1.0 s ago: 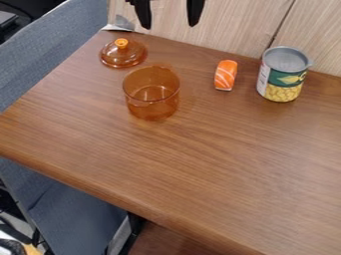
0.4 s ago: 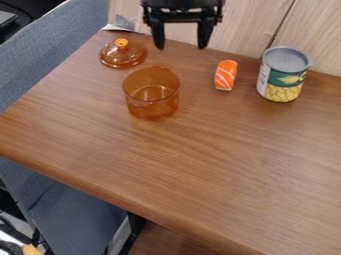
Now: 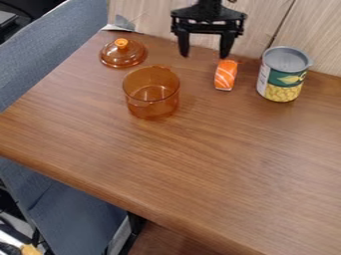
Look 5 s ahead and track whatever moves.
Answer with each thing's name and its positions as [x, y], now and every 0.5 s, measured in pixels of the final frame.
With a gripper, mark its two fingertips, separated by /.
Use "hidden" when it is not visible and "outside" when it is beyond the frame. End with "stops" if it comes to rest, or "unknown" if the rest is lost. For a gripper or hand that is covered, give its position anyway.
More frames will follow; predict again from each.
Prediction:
orange salmon sushi toy: [226, 75] [226, 75] [227, 75] [227, 76] [227, 76] [224, 65] [214, 43] [190, 63] [165, 114] [145, 147] [141, 154]
can of corn: [283, 74] [285, 75] [286, 74] [286, 71] [285, 69] [281, 67] stops
black robot gripper: [184, 56]/[223, 58] [203, 65]/[240, 67] [215, 71]/[248, 73] [216, 71]/[245, 73] [217, 71]/[241, 73] [213, 60]/[238, 61] [202, 37]/[229, 37] [176, 57]/[207, 58] [151, 105]/[185, 110] [132, 139]/[163, 145] [129, 147]/[158, 152]

